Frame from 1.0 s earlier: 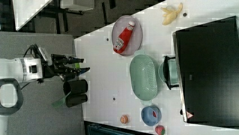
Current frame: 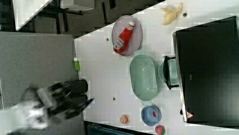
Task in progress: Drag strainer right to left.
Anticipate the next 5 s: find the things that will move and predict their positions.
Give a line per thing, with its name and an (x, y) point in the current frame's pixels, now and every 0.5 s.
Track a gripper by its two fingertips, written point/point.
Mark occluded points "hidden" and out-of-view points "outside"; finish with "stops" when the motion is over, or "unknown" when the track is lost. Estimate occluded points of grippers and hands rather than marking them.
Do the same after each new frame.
green oval strainer: (144, 78) (144, 78) (144, 78) (143, 78) (137, 80) (131, 83) (124, 84) (116, 84) (109, 83) (103, 82) (100, 84)
robot gripper: (81, 83)/(94, 98) (124, 79)/(130, 95) (145, 75)/(146, 90) (141, 70)/(143, 85) (134, 73)/(136, 87) (127, 76)/(128, 89) (120, 78)/(121, 90) (113, 78)/(114, 90) (106, 76)/(107, 88) (100, 75)/(102, 87) (100, 78)/(101, 90)

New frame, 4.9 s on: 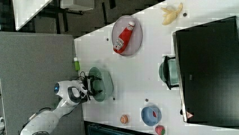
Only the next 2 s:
robot gripper: (102, 79)/(103, 91) (93, 75)/(95, 88) (85, 72)/(87, 86) (85, 67)/(92, 84) (86, 64)/(96, 83)

